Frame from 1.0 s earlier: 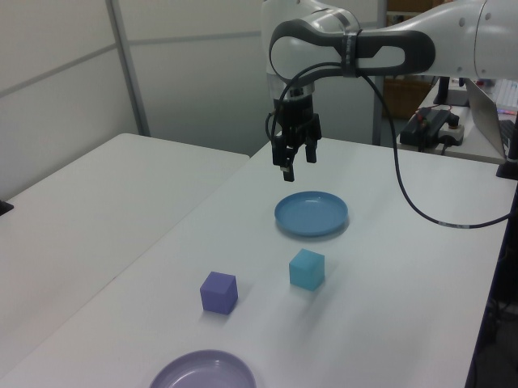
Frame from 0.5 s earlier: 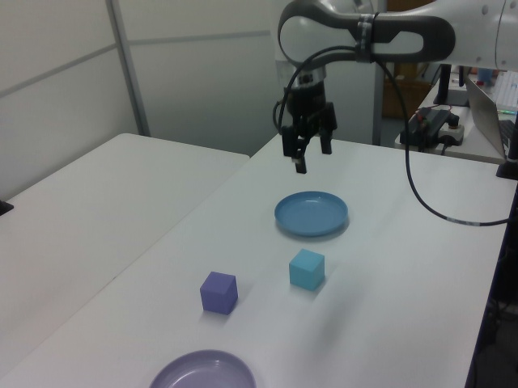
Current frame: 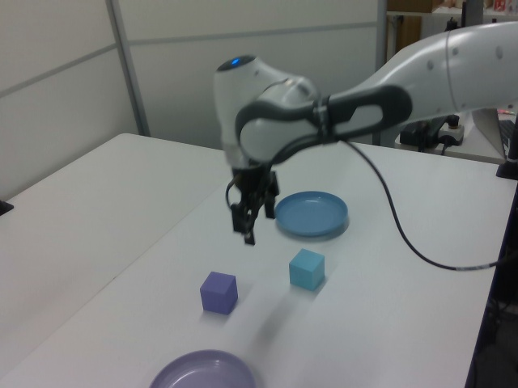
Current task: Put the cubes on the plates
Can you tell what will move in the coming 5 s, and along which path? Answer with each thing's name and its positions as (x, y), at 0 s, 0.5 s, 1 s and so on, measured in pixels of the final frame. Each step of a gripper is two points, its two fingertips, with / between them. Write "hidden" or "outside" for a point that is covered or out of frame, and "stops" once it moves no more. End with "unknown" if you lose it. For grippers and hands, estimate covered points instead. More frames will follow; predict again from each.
purple cube: (219, 293) (219, 293) (220, 294) (215, 292) (204, 319) (200, 355) (208, 373) (210, 379) stops
gripper: (271, 219)/(252, 243) (241, 263)/(225, 293) (237, 282)/(220, 311) (229, 290)/(217, 309) (218, 309)/(207, 331) (215, 365)/outside (223, 354)/outside (254, 273)/(235, 309) (296, 248)/(277, 277) (319, 247)/(304, 273) (325, 248)/(310, 273)

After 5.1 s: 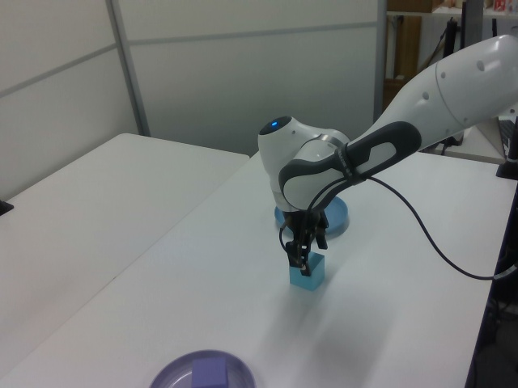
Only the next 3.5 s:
light blue cube: (307, 269) (306, 268) (317, 200) (328, 185) (320, 204) (316, 213) stops
gripper: (323, 249)/(308, 274) (320, 268)/(309, 285) (328, 176)/(314, 189) (341, 194)/(325, 203) (329, 202)/(312, 212) (328, 182)/(302, 193) (312, 171)/(284, 184) (297, 164)/(270, 186)

